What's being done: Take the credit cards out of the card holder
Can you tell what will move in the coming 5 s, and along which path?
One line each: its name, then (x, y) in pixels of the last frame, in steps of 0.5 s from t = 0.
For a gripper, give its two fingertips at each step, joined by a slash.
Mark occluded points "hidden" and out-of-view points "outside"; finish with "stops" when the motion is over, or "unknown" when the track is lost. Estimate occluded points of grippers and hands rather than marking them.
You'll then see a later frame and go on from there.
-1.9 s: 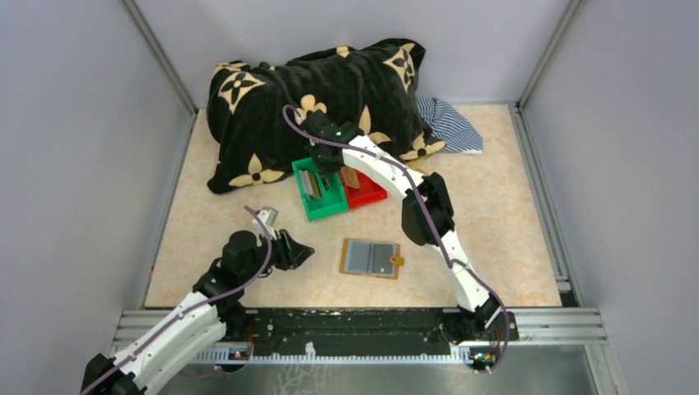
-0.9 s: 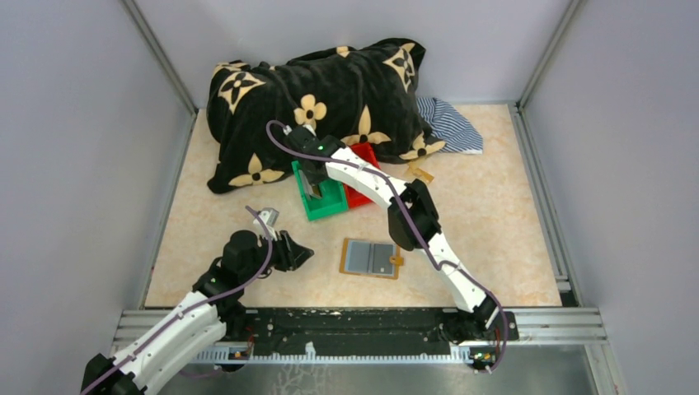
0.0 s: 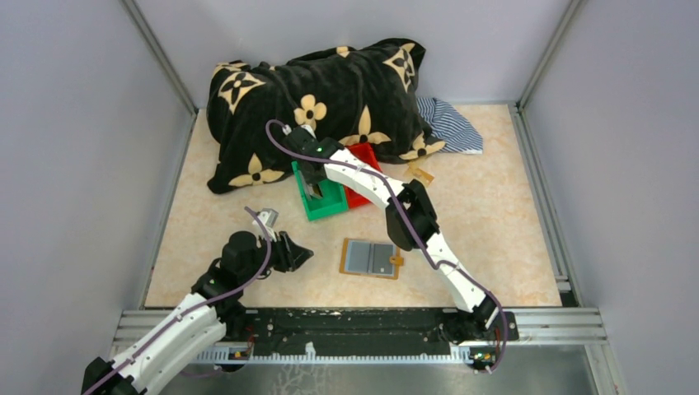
robot's left gripper: (304, 251)/(313, 253) (304, 252)/(313, 254) (304, 253)/(313, 254) (304, 251)/(317, 254) (324, 241)/(333, 244) (361, 243)/(369, 248) (366, 254)/(374, 258) stops
robot's right gripper: (316, 179)/(316, 179) (311, 182)/(315, 180) (313, 189)/(317, 187) (315, 174)/(319, 172) (379, 203)/(386, 202) (395, 234)/(400, 234) (390, 252)/(394, 251) (381, 258)/(381, 258) (397, 265)/(397, 265) (398, 266)/(398, 266) (390, 261)/(390, 261)

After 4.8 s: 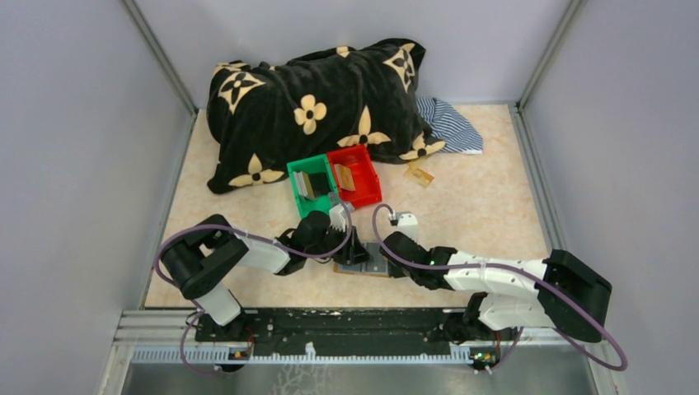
tan card holder with clear sleeves: (365, 259) (365, 259) (365, 259) (364, 259) (362, 256) (361, 256) (358, 255) (347, 254) (341, 251) stops
robot's left gripper: (365, 256)/(373, 259) (366, 256)/(374, 259) (366, 256)/(374, 259) (366, 256)/(373, 259) (365, 255)/(373, 258) (367, 255)/(374, 258) (363, 255)/(372, 259) (355, 251)/(365, 257) (340, 239)/(352, 245) (330, 244)/(343, 248) (329, 256)/(341, 259)
robot's right gripper: (391, 262)/(391, 262) (388, 261)/(388, 261) (387, 262)/(387, 262) (392, 262)/(392, 262) (388, 260)/(388, 260) (385, 260)/(385, 260) (379, 257)/(379, 257) (362, 249)/(362, 249) (347, 246)/(347, 246) (345, 249)/(345, 249) (357, 239)/(357, 239)

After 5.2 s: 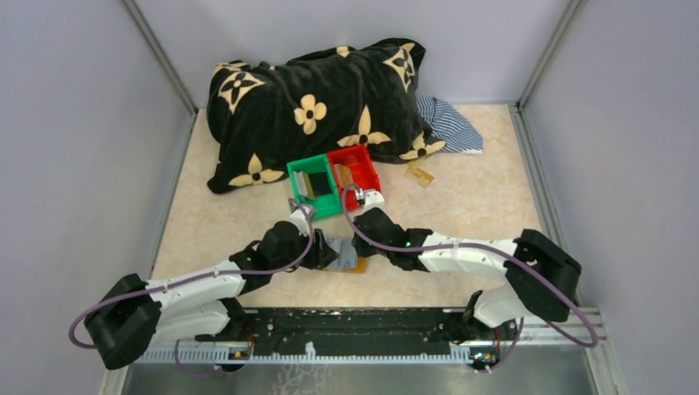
tan card holder with clear sleeves: (339, 255) (343, 255) (346, 256) (349, 258) (354, 261) (357, 265) (360, 268) (360, 262) stops
silver credit card: hidden (333, 251) (335, 251) (339, 252) (344, 254) (347, 259) stops
robot's left gripper: (327, 251)/(338, 255) (313, 254)/(323, 255) (320, 250)/(328, 251) (324, 249)/(331, 250) (329, 251)/(335, 252) (335, 257)/(340, 258) (336, 260)/(341, 260) (333, 262)/(339, 263) (329, 261)/(336, 261) (327, 247)/(334, 248) (336, 264)/(340, 265)
robot's right gripper: (353, 242)/(354, 242) (340, 256)/(345, 255) (341, 257)/(346, 256) (346, 258)/(346, 258) (357, 251)/(357, 251) (360, 253)/(360, 253) (372, 268)/(372, 268) (363, 257)/(363, 257) (367, 251)/(367, 251) (368, 253)/(368, 253) (360, 254)/(362, 254)

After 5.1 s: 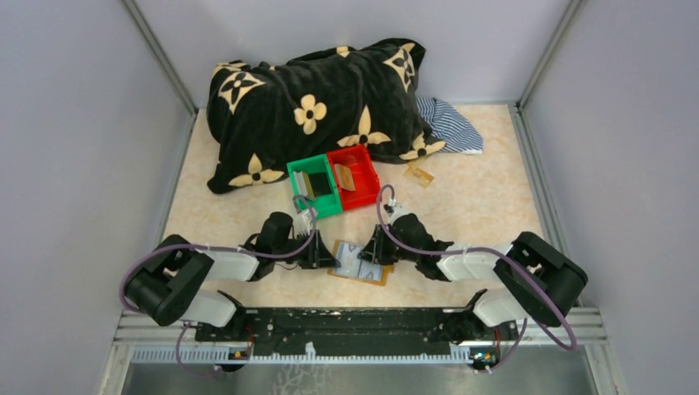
silver credit card: (347, 260) (348, 260) (348, 260) (347, 260) (345, 259) (347, 259) (350, 259) (355, 259) (359, 257) (364, 256) (379, 249)
robot's right gripper: (360, 254)/(363, 254) (362, 257)/(368, 258) (355, 257)/(359, 257) (355, 261)/(356, 261) (352, 259)/(352, 259) (347, 263)/(351, 263) (350, 263)/(352, 263) (356, 262)/(359, 262) (363, 260)/(365, 260) (369, 261)/(369, 261) (382, 255)/(382, 255)

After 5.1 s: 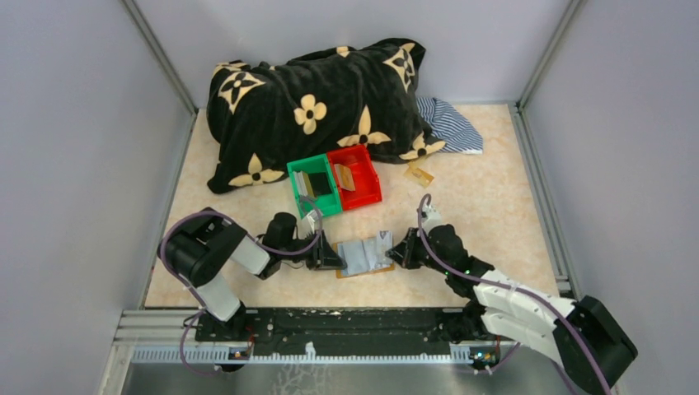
silver credit card: (384, 247) (383, 235) (366, 219) (357, 218) (355, 222) (356, 223) (358, 222) (366, 170) (362, 156) (353, 160) (349, 163)
robot's left gripper: (344, 267)/(347, 266) (336, 255)/(343, 254) (332, 236)/(343, 239) (343, 225)/(350, 227) (348, 218)/(352, 221) (351, 225)/(354, 228) (352, 225)/(352, 225) (361, 171)/(361, 171) (361, 156)/(361, 156) (347, 158)/(347, 158) (349, 162)/(349, 162)
robot's right gripper: (388, 252)/(388, 252) (389, 240)/(389, 240) (372, 226)/(372, 226) (360, 225)/(360, 225) (360, 231)/(360, 231) (359, 230)/(359, 230) (360, 230)/(360, 230) (376, 223)/(385, 223) (384, 230)/(395, 230) stops

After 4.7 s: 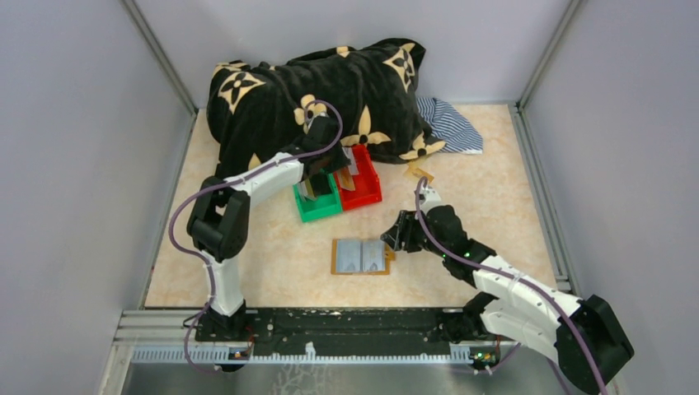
silver credit card: (349, 161) (349, 165) (351, 157) (355, 163) (356, 168) (354, 170) (352, 173) (354, 176) stops
robot's left gripper: (349, 161)/(349, 161) (348, 164)/(348, 164) (348, 150)/(348, 150) (359, 162)/(359, 162) (356, 171)/(356, 171) (351, 169)/(351, 169) (348, 169)/(348, 168) (342, 169)/(344, 168) (346, 153)/(348, 152) (348, 224)/(352, 224) (348, 248)/(350, 248)
robot's right gripper: (383, 235)/(395, 234) (385, 236)/(397, 235) (382, 237)/(394, 235) (383, 238)/(394, 236) (385, 240)/(396, 237) (385, 242)/(396, 240) (384, 243)/(395, 240) (384, 245)/(395, 242) (384, 245)/(395, 243) (387, 246)/(397, 243) (373, 255)/(380, 254)

